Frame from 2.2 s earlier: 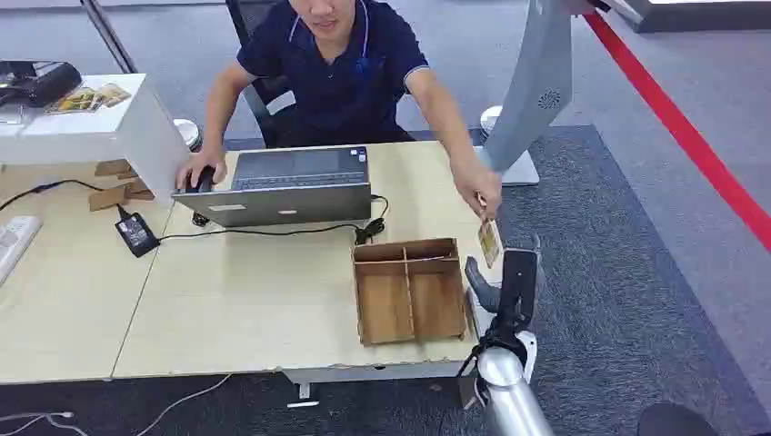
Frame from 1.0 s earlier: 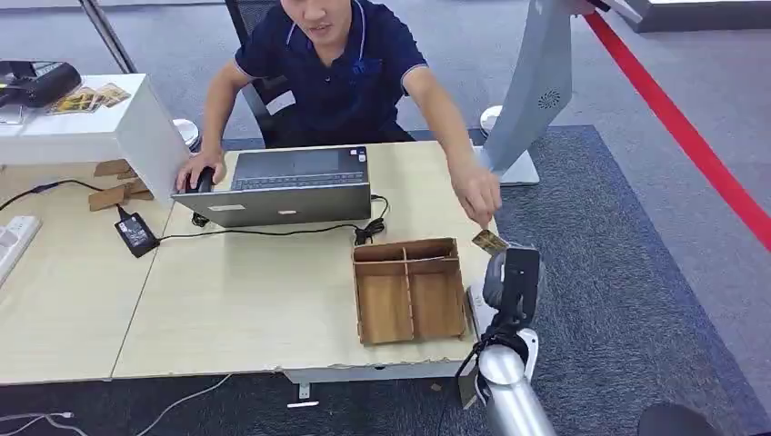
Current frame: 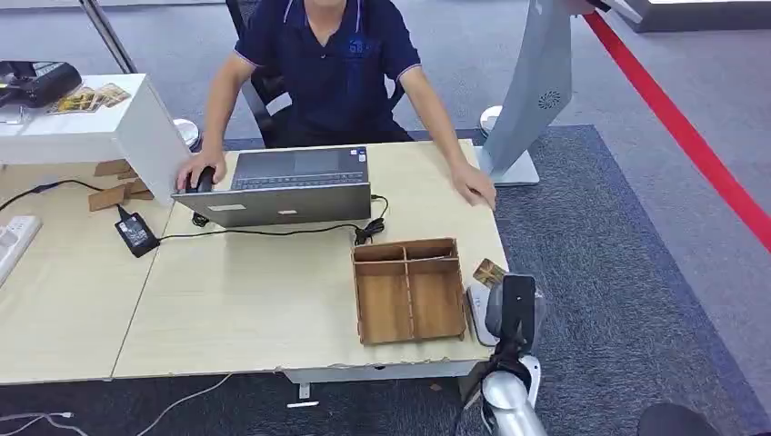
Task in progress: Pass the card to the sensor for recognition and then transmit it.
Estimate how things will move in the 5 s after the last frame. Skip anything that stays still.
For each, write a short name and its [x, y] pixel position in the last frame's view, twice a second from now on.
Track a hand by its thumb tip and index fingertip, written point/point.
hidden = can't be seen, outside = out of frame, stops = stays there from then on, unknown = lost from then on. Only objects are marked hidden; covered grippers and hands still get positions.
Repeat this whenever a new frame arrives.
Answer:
yellow patterned card: [494, 277] [496, 302] [492, 296] [487, 289] [481, 275] [473, 249] [466, 233] [461, 213] [455, 207] [450, 156] [460, 152]
five-fingered robot hand: [498, 285]/[511, 277] [501, 312]/[516, 302] [493, 304]/[509, 295] [485, 295]/[503, 287] [480, 281]/[497, 272] [477, 257]/[492, 245] [469, 239]/[484, 227] [464, 220]/[478, 207] [454, 222]/[475, 200] [439, 230]/[490, 191] [431, 245]/[497, 201]
human hand on the right: [475, 201]/[493, 207] [472, 199]/[492, 204] [472, 199]/[492, 204] [472, 199]/[492, 204] [467, 190]/[485, 201] [455, 170]/[469, 194] [442, 181]/[434, 202] [434, 204]/[422, 216] [428, 195]/[418, 205] [435, 151]/[437, 160] [453, 153]/[464, 153]

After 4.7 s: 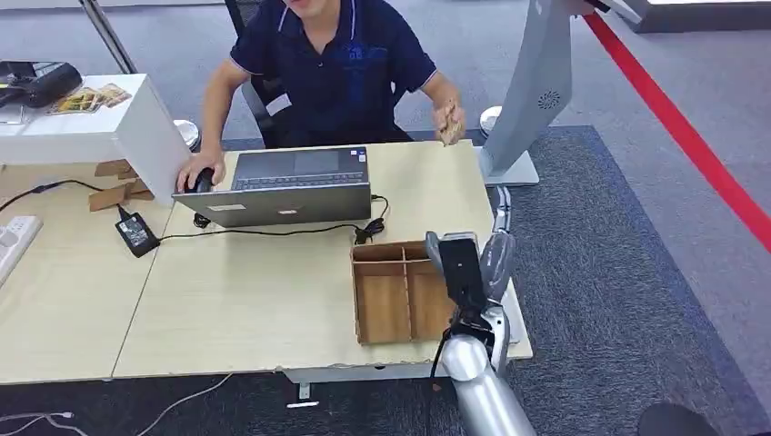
yellow patterned card: [448, 125] [467, 170] [473, 167] [458, 165] [456, 169] [463, 171] stops
five-fingered robot hand: [431, 235]/[500, 188] [431, 252]/[495, 210] [430, 266]/[477, 213] [434, 269]/[478, 213] [438, 270]/[483, 212] [434, 265]/[478, 207] [428, 264]/[469, 206] [425, 269]/[464, 211] [422, 271]/[459, 213] [419, 271]/[457, 213] [417, 266]/[454, 207]
human hand on the right: [442, 124]/[451, 134] [460, 172]/[472, 166] [464, 169]/[475, 169] [455, 170]/[463, 177] [453, 172]/[459, 182] [460, 171]/[466, 184] stops

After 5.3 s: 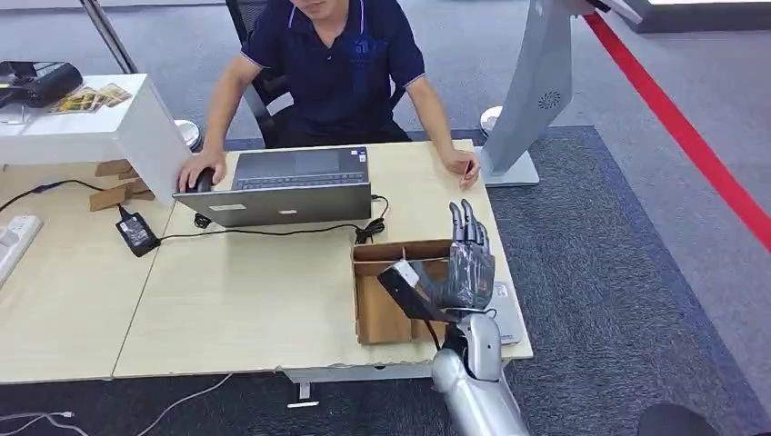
five-fingered robot hand: [416, 263]/[453, 204] [413, 258]/[450, 200] [416, 268]/[452, 211] [424, 276]/[457, 217] [423, 276]/[454, 217] [419, 272]/[450, 212] [430, 267]/[461, 209] [436, 264]/[467, 206] stops

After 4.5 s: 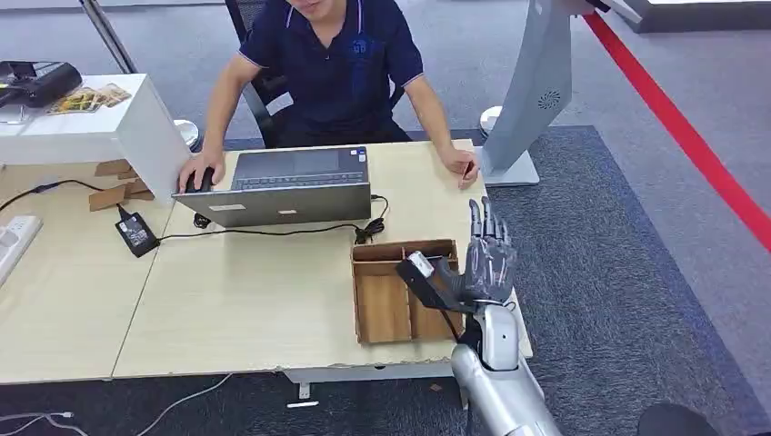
five-fingered robot hand: [442, 260]/[472, 201] [440, 261]/[471, 202] [434, 269]/[465, 210] [430, 272]/[461, 213] [429, 271]/[458, 212] [427, 268]/[457, 209] [426, 264]/[457, 205] [428, 264]/[459, 204] [432, 264]/[462, 202] [429, 265]/[455, 202] [425, 273]/[445, 212]

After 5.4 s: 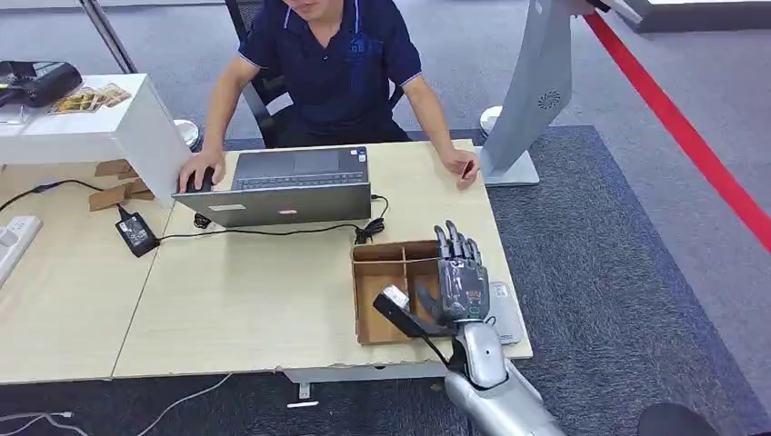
five-fingered robot hand: [419, 285]/[437, 228] [418, 281]/[435, 222] [418, 277]/[432, 216] [417, 272]/[430, 211] stops

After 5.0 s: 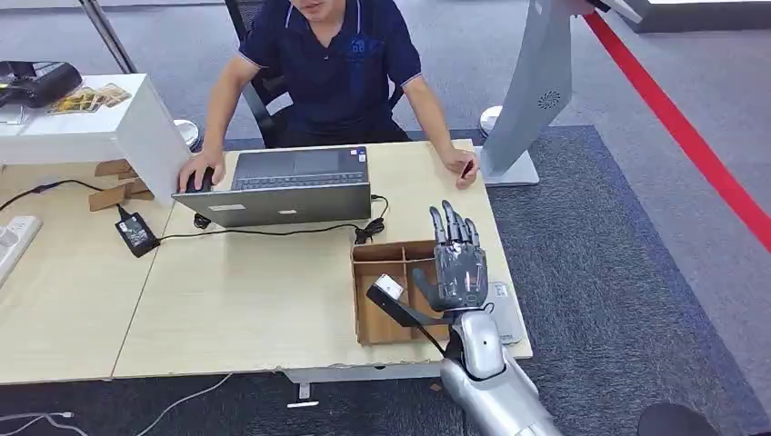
five-fingered robot hand: [416, 271]/[432, 208] [417, 269]/[432, 208] [418, 268]/[432, 210] [419, 267]/[432, 212] [420, 266]/[431, 214] [422, 265]/[430, 223] [423, 267]/[432, 220] [423, 269]/[433, 219] [425, 269]/[432, 223] [426, 269]/[431, 228] [426, 269]/[430, 233]

